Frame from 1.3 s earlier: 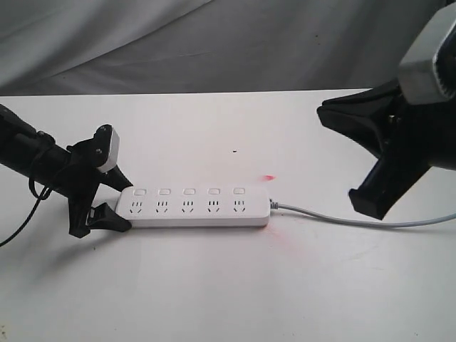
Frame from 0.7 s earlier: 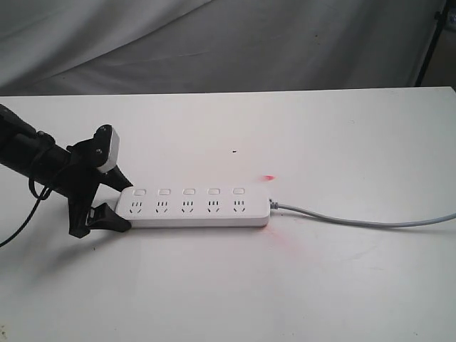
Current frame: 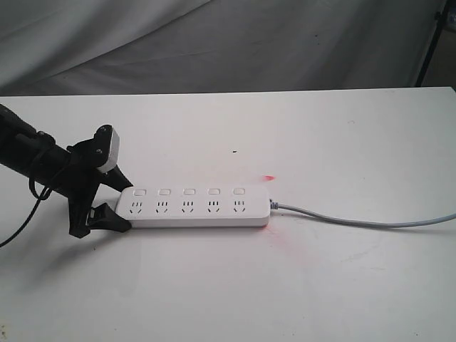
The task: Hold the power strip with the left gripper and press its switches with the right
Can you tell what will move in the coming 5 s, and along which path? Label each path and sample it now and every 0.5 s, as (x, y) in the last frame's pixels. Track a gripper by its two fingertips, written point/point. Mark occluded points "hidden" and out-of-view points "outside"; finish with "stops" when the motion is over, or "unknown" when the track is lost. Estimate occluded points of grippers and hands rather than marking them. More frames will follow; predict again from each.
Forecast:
left gripper: (130, 227)/(133, 187) (130, 227)/(133, 187) (130, 227)/(133, 187) (130, 227)/(133, 187) (127, 198)/(116, 162) (72, 46)/(38, 70) outside outside outside outside outside

